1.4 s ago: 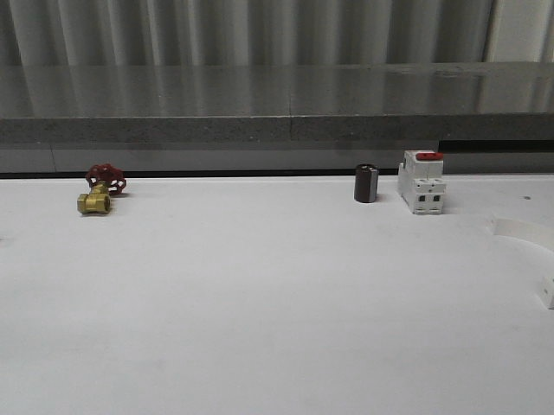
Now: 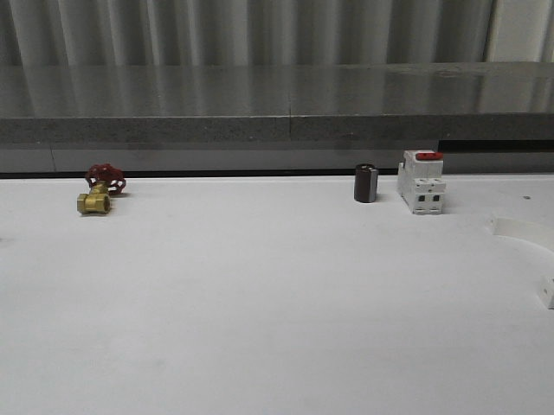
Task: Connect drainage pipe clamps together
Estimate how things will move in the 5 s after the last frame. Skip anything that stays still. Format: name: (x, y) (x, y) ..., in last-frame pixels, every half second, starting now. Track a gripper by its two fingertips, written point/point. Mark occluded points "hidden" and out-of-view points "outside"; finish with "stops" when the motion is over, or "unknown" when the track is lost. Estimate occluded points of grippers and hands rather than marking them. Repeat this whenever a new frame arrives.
white half-ring pipe clamp: hidden hidden hidden hidden (0, 264) (0, 190) (141, 185) (233, 229) (258, 261) stops
robot's left gripper: outside outside outside outside outside outside (92, 195)/(109, 195) (221, 239)/(238, 239) (215, 223)/(263, 224) (159, 79)/(160, 79) outside

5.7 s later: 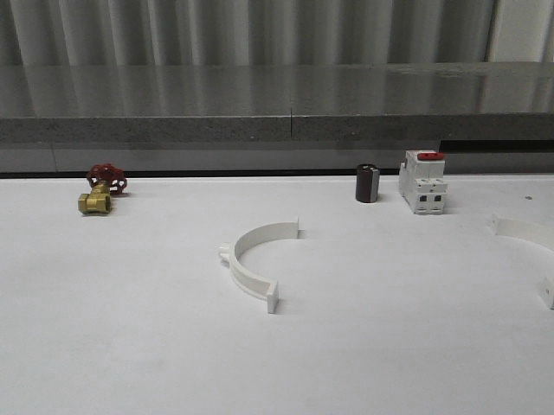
white half-ring pipe clamp: (545, 258) (545, 258) (545, 258) (545, 258) (545, 258) (545, 255) (521, 243) (413, 210) (350, 236) (336, 255) (328, 266)
robot's right gripper: outside outside outside outside outside outside outside (429, 216)/(451, 220) (368, 245)/(390, 250) (354, 269)/(375, 274) (352, 273)/(373, 278)

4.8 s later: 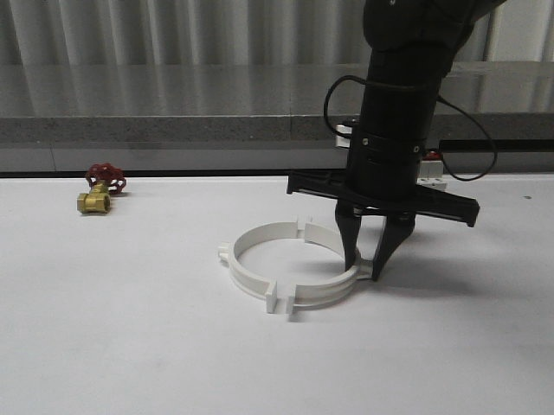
robot's right gripper: (354, 275)/(375, 280) (340, 267)/(382, 279) (364, 206)/(400, 205) (544, 158)/(544, 158) outside outside stops

